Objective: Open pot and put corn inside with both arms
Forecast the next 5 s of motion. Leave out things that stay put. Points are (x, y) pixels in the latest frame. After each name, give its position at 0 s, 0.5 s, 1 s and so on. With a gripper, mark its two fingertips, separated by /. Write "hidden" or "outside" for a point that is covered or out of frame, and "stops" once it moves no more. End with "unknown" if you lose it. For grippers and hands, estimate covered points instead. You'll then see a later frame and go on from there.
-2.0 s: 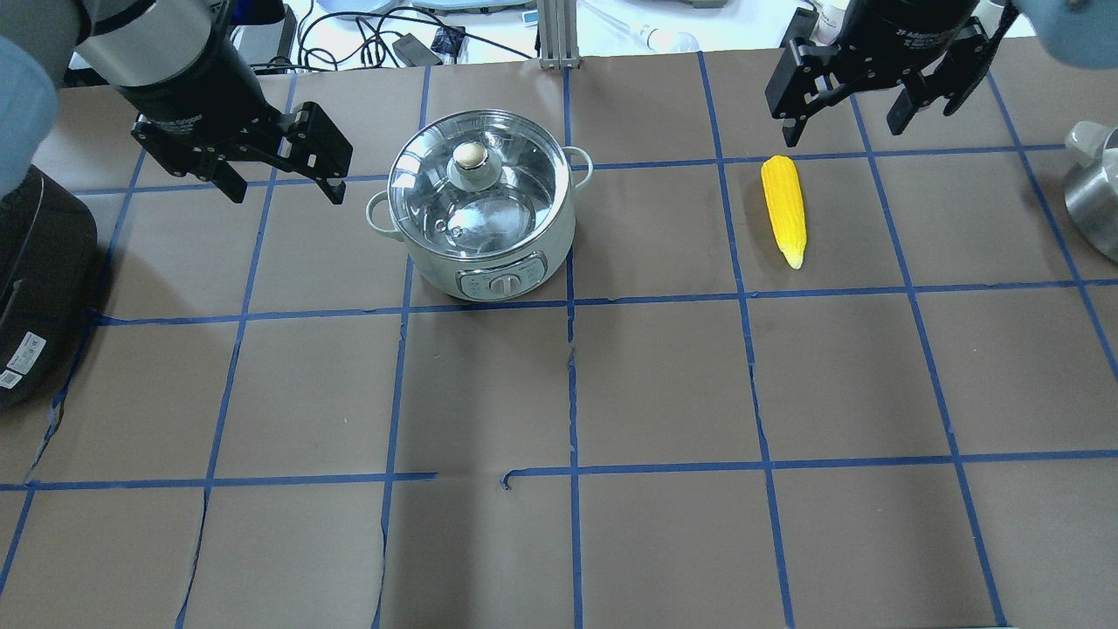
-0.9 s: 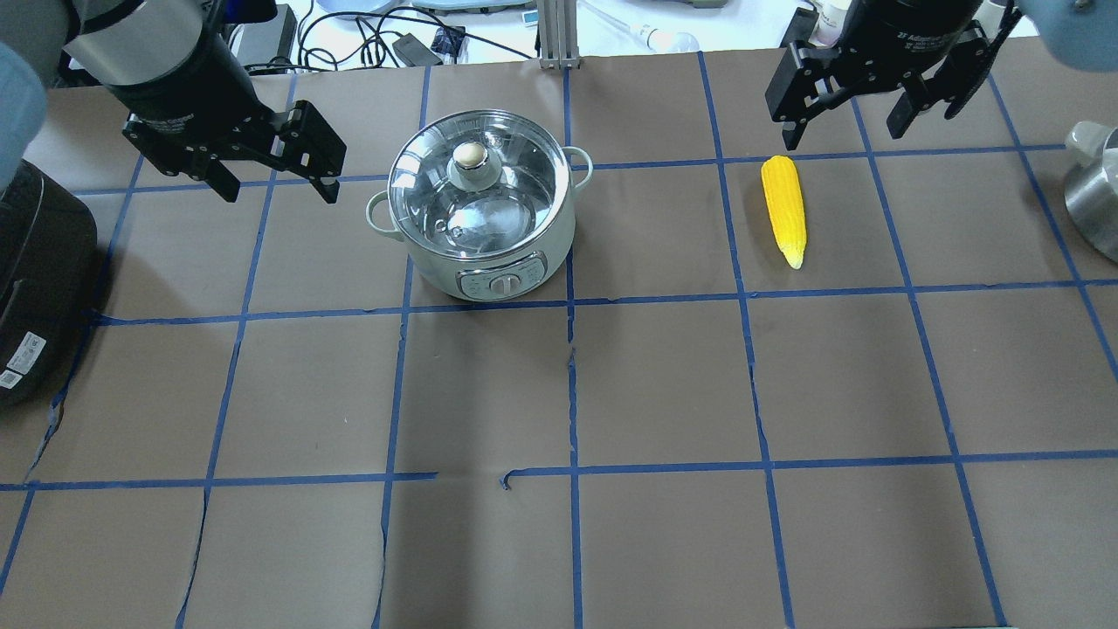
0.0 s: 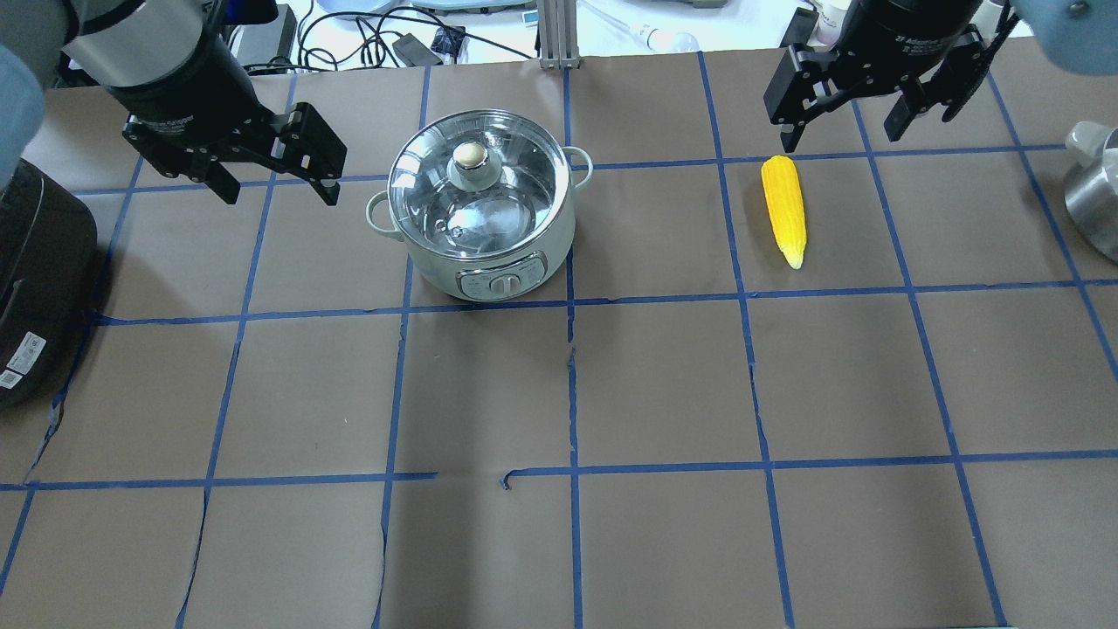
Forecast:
glass pot lid: (479, 183) (479, 183) (479, 183) (479, 183) (479, 183) (479, 183) (479, 183) (479, 183) (479, 183) (480, 174) (412, 142)
robot's left gripper: (240, 197)/(331, 197) (242, 197)/(333, 197) (242, 198)/(333, 198) (242, 196)/(333, 197) (245, 194)/(335, 194) (290, 174)/(370, 172) (360, 139)/(431, 134) (423, 142)/(490, 135) (442, 163)/(503, 158) (456, 158)/(492, 156) (385, 121)/(422, 121)
robot's right gripper: (790, 145)/(886, 134) (790, 145)/(886, 134) (788, 146)/(884, 136) (788, 146)/(884, 136) (788, 146)/(884, 136) (788, 146)/(884, 135) (789, 146)/(884, 136) (789, 146)/(885, 136) (788, 146)/(884, 136) (788, 146)/(883, 136) (790, 113)/(882, 105)

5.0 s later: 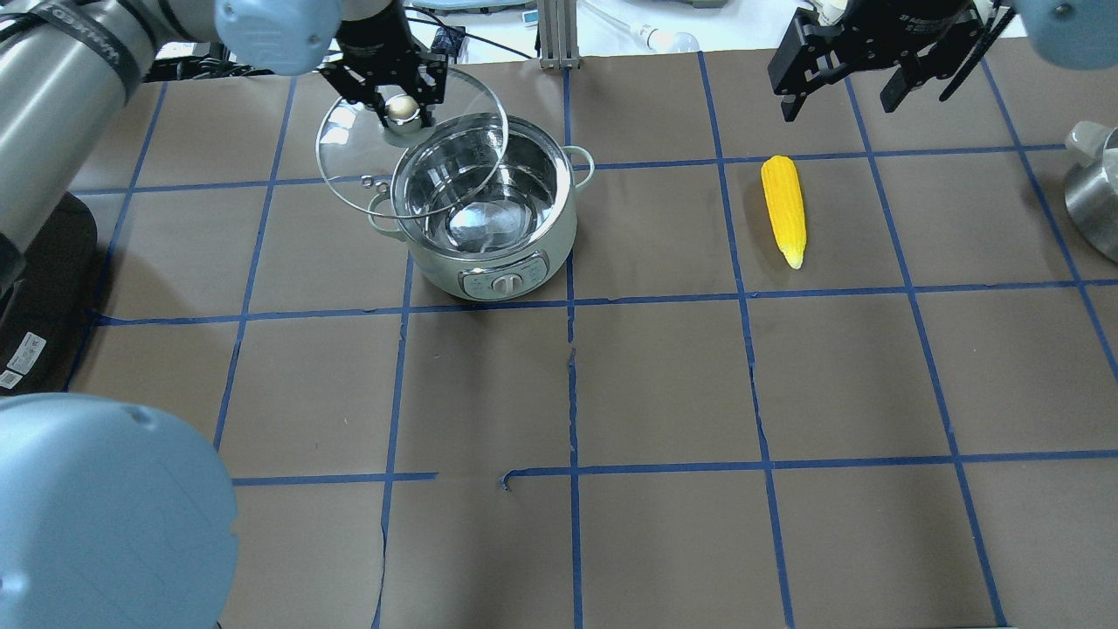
glass pot lid: (412, 142) (264, 181) (244, 228) (246, 275) (248, 296) stops
yellow corn cob: (784, 210) (784, 210) (784, 210) (784, 210) (787, 208) (790, 205) (769, 195) (685, 170) (598, 161) (504, 191) (462, 209)
robot's left gripper: (385, 121)/(422, 121) (236, 154)/(269, 158) (198, 233)/(229, 240) (214, 276)/(243, 282) (228, 281)/(256, 286) (207, 265)/(257, 275) (155, 220)/(217, 231) (88, 188)/(167, 199) (114, 199)/(204, 204) (178, 207)/(275, 204) (197, 207)/(295, 203)
robot's right gripper: (790, 113)/(882, 105) (779, 100)/(854, 96) (762, 133)/(826, 128) (758, 178)/(816, 173) (759, 197)/(815, 192) (765, 195)/(809, 191) (777, 167)/(799, 165) (703, 124)/(727, 121) (572, 130)/(597, 129) (475, 160)/(500, 162) (458, 181)/(482, 182)

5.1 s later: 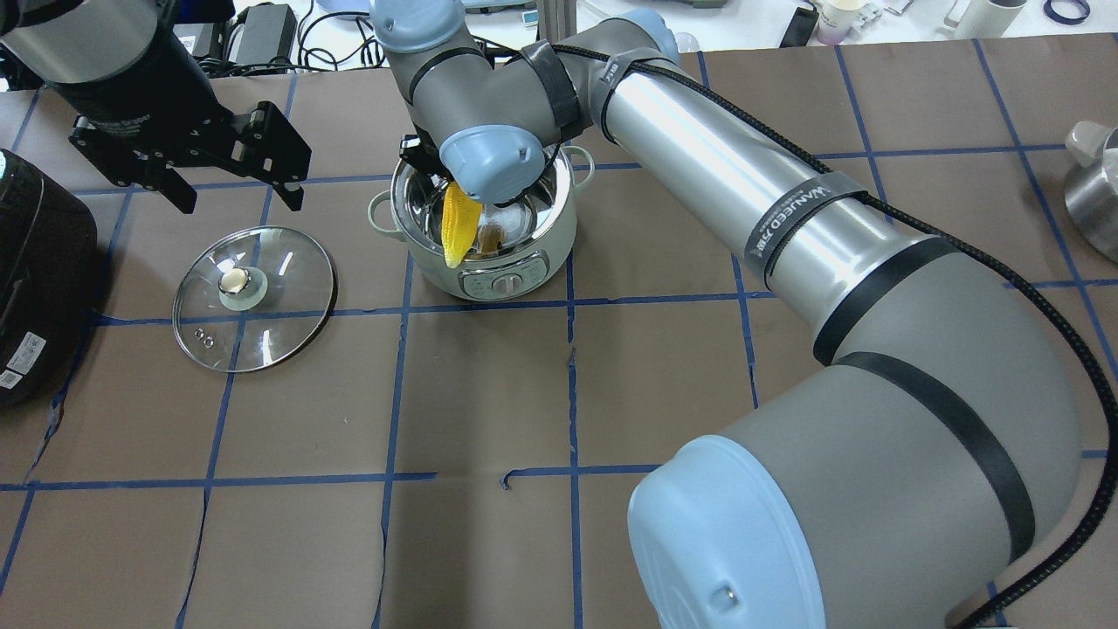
robot's right gripper: (460, 187)/(483, 188) (464, 200)/(486, 201) (459, 190)/(482, 191) (458, 187)/(481, 189) (464, 194)/(486, 196) (460, 195)/(495, 198) (449, 171)/(511, 177) (517, 131)/(586, 137) (665, 113)/(749, 108) (735, 160)/(824, 146) (743, 147)/(834, 132)

